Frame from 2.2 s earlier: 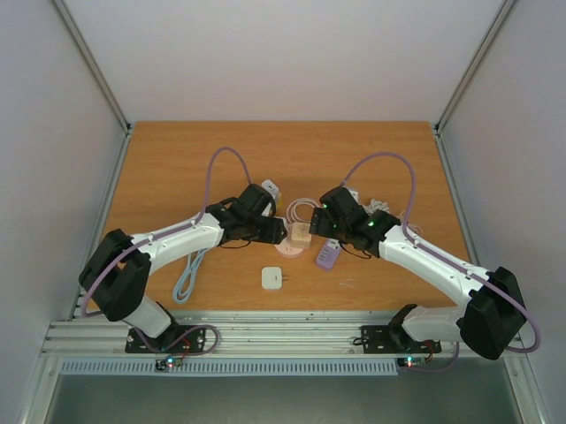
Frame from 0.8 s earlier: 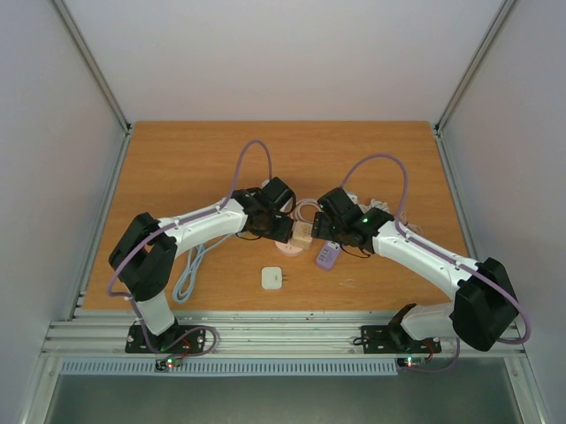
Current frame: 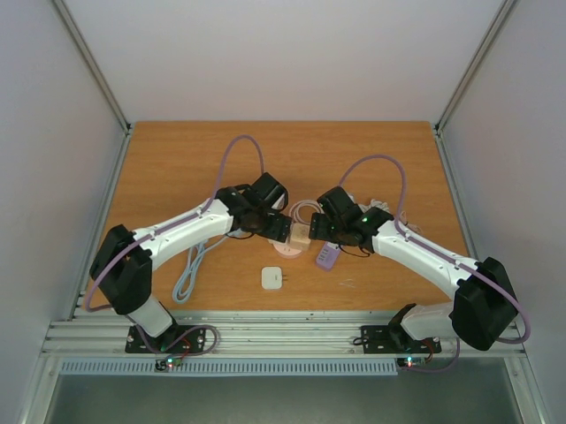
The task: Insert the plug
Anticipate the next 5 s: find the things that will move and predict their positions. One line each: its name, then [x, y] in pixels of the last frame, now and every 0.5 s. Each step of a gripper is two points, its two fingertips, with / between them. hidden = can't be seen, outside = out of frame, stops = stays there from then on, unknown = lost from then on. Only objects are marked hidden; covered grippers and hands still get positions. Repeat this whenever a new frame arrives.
small white plug adapter: hidden [394, 246] [394, 246] [394, 246] [394, 246] [394, 246] [394, 246] [394, 246] [380, 246] hidden [326, 194]
robot's left gripper: [263, 226]/[289, 233] [259, 228]/[274, 229] [268, 229]/[280, 230] [270, 227]/[278, 228] [270, 224]/[282, 225] [250, 207]/[275, 209] [231, 206]/[262, 209] [235, 207]/[265, 211] [236, 208]/[266, 212] [239, 207]/[269, 211] [272, 197]/[293, 204]
robot's right gripper: [311, 227]/[337, 232] [288, 225]/[293, 225] [284, 230]/[287, 231] [286, 226]/[290, 227] [286, 225]/[291, 225] [331, 208]/[357, 212] [375, 224]/[405, 239] [374, 229]/[400, 241] [370, 238]/[386, 247] [369, 227]/[383, 233] [335, 193]/[348, 198]

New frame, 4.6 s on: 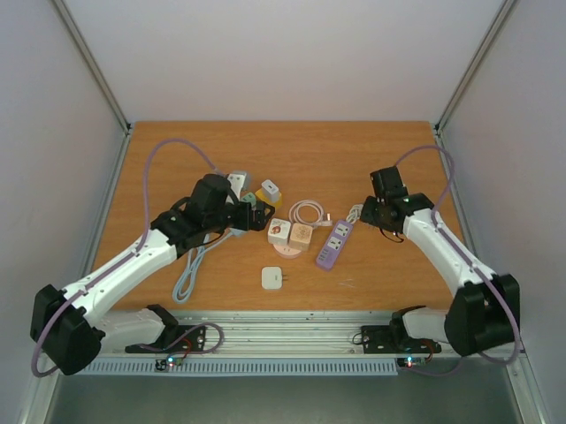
small white plug adapter: hidden [326, 194] [310, 187] [308, 188] [307, 199] [309, 204] [309, 201] [335, 196] [350, 217] hidden hidden
robot's left gripper: [245, 205]/[274, 210] [284, 196]/[303, 206] [299, 191]/[316, 200] [307, 190]/[312, 195] [305, 201]/[309, 210] [309, 199]/[312, 209] [307, 196]/[310, 206] [284, 170]/[306, 203] [250, 177]/[282, 190] [237, 204]/[268, 210] [237, 204]/[268, 210]
robot's right gripper: [365, 213]/[380, 219] [322, 188]/[334, 194] [304, 180]/[312, 188] [302, 182]/[312, 191] [309, 193]/[326, 206] [310, 193]/[320, 206] [309, 192]/[315, 203] [331, 188]/[335, 193] [354, 207]/[362, 211] [347, 223]/[355, 226] [346, 220]/[354, 224]

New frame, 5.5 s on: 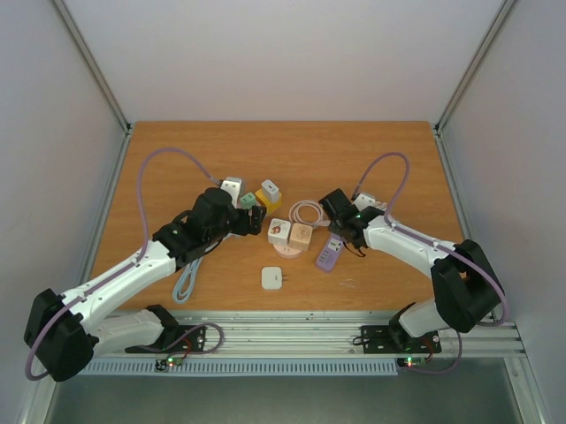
robot's left gripper: [233, 203]/[265, 209] [230, 203]/[261, 209] [227, 205]/[259, 210] [213, 200]/[247, 204] [183, 193]/[219, 190] [177, 193]/[214, 189] [179, 193]/[216, 190] [184, 194]/[220, 192] [183, 194]/[219, 192] [191, 192]/[226, 190] [247, 211]/[271, 213]
robot's right gripper: [344, 224]/[351, 227] [343, 226]/[350, 230] [332, 225]/[360, 236] [314, 233]/[341, 233] [271, 274]/[298, 260] [259, 288]/[284, 269] [256, 291]/[277, 267] [262, 299]/[279, 277] [265, 292]/[279, 272] [270, 275]/[285, 257] [277, 247]/[296, 229]

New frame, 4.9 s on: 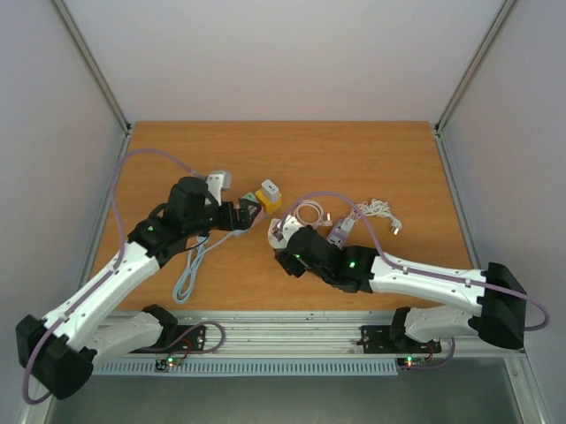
white square charger: hidden hidden hidden [264, 217] [266, 218] [310, 237] hidden hidden hidden hidden hidden
robot's left gripper: [233, 206]/[261, 207] [268, 222]/[281, 223] [275, 225]/[277, 225] [271, 217]/[273, 217] [274, 218]/[277, 219] [316, 238]/[320, 240] [330, 242]/[334, 245] [336, 244]/[340, 247] [336, 242]/[340, 245] stops
robot's right gripper: [275, 252]/[294, 234] [271, 240]/[289, 219] [258, 238]/[274, 214] [268, 239]/[293, 209] [313, 197]/[340, 196] [374, 209]/[398, 230] [384, 220]/[409, 243] [384, 222]/[409, 244] [380, 222]/[405, 244] [368, 221]/[391, 238] [364, 225]/[382, 238]

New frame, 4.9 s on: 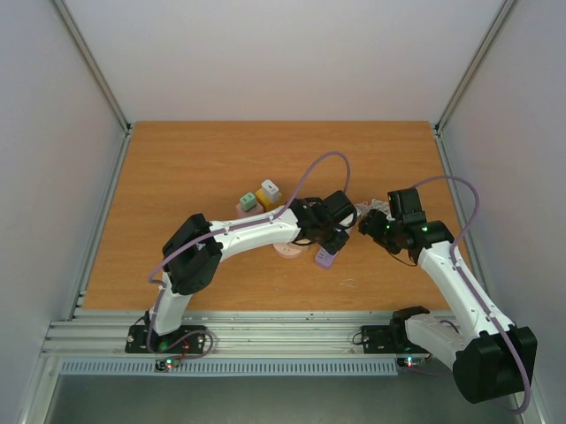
robot's left gripper: [336, 239]/[340, 242] [339, 237]/[342, 240] [341, 237]/[344, 240] [339, 236]/[342, 239] [334, 233]/[338, 236] [335, 235]/[339, 238] [335, 235]/[338, 238] [328, 232]/[340, 242] [332, 226]/[342, 234] [332, 232]/[338, 239] [333, 234]/[336, 238]
robot's right gripper: [359, 224]/[378, 237] [387, 232]/[406, 248] [391, 235]/[410, 251] stops

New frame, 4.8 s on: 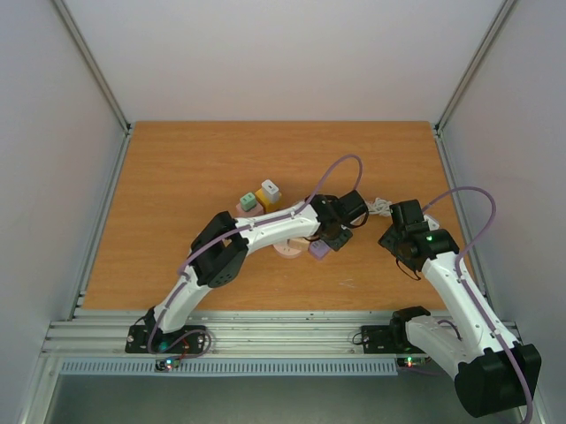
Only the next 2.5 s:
robot's left gripper: [332, 235]/[336, 238] [333, 233]/[337, 236] [334, 227]/[343, 236] [303, 194]/[334, 216] [200, 199]/[239, 207] [138, 209]/[180, 208]
robot's right gripper: [389, 238]/[408, 254] [389, 238]/[408, 254] [389, 237]/[409, 253] [388, 226]/[413, 244] [393, 212]/[424, 230] [428, 218]/[459, 242]

